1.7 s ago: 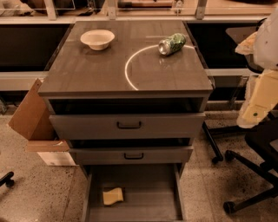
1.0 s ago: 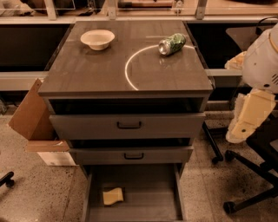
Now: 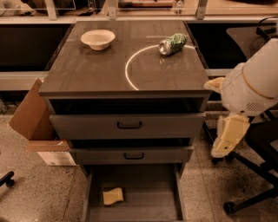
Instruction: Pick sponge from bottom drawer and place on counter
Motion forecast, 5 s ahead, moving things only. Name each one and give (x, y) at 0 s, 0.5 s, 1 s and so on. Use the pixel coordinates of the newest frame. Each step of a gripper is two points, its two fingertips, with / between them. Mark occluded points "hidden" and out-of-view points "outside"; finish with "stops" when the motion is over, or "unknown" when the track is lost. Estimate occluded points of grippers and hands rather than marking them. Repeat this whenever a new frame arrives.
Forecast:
robot gripper: (205, 86)/(216, 155) (192, 101)/(205, 166) (179, 116)/(195, 177) (167, 130)/(185, 187) (159, 142)/(174, 196) (152, 154)/(164, 206) (146, 160)/(157, 210) (141, 168)/(150, 213) (138, 173)/(146, 217) (137, 176)/(144, 219) (135, 180)/(141, 220)

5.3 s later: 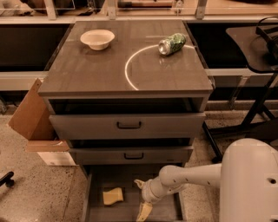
yellow sponge: (113, 196) (113, 196) (113, 196) (113, 196) (113, 196) (113, 197) (112, 198) (115, 194) (122, 191) (131, 189) (139, 186)
robot gripper: (134, 181)/(139, 220) (129, 180)/(135, 220) (123, 178)/(130, 217) (119, 179)/(126, 216) (116, 180)/(121, 215) (112, 183)/(117, 213) (111, 189)/(114, 207) (114, 187)/(117, 203) (120, 184)/(124, 200) (128, 181)/(134, 197) (136, 177)/(143, 195)

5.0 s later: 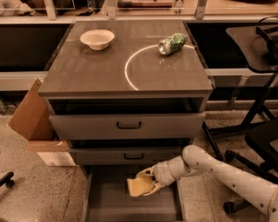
yellow sponge: (139, 186) (139, 187) (138, 188) (141, 186) (148, 179) (150, 173) (155, 153) (161, 133) (164, 122) (163, 105) (162, 88)
robot gripper: (136, 177)/(143, 195) (135, 179)/(144, 197) (134, 180)/(145, 198) (135, 177)/(150, 197) (140, 167)/(157, 190) (142, 160)/(158, 184) (149, 141)/(162, 166) (156, 120)/(167, 147) (159, 109)/(168, 136) (158, 93)/(166, 119) (158, 76)/(165, 102)

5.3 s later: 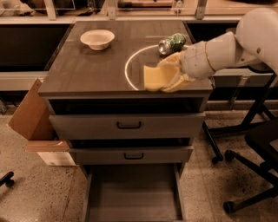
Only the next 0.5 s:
yellow sponge: (161, 77) (156, 60)
robot gripper: (158, 65)/(163, 91) (154, 49)/(156, 73)

